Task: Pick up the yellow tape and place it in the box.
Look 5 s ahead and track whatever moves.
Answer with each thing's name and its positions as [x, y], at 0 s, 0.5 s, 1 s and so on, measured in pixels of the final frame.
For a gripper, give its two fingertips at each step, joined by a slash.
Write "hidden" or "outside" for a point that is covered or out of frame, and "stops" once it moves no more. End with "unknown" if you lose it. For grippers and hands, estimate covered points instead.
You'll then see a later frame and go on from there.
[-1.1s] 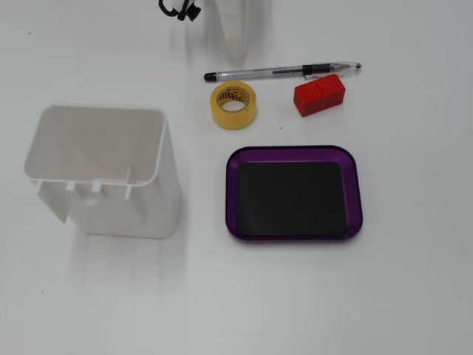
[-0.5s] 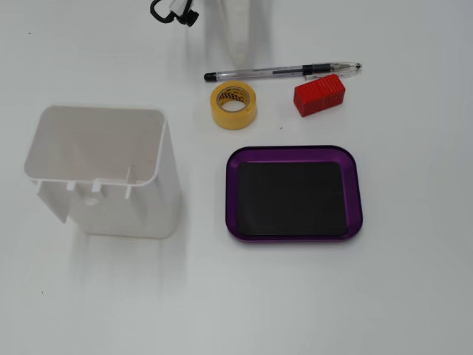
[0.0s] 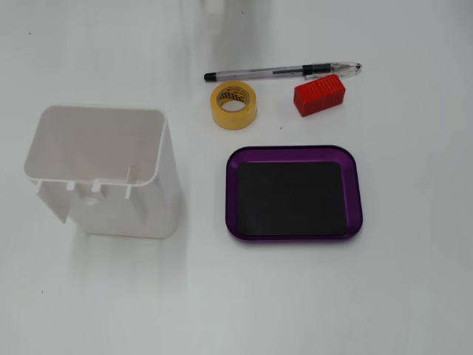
yellow tape roll: [234, 105] [234, 105] [234, 105] [234, 105] [242, 99] [256, 88] [278, 106] [294, 142] [306, 171] stops
white robot gripper: [214, 13]/[217, 27] [234, 75]/[236, 67] [240, 81]/[240, 75] [242, 90]/[242, 81] [246, 90]/[246, 80] [253, 83]/[253, 74] [276, 100]/[275, 91] [292, 133]/[291, 122] [298, 149]/[296, 138] [259, 97]/[259, 90] [221, 46]/[222, 42]

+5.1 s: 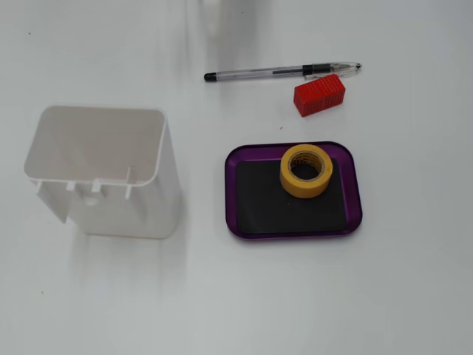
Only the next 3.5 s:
white robot gripper: [214, 35]/[214, 33] [226, 65]/[227, 61] [236, 59]/[236, 56] stops

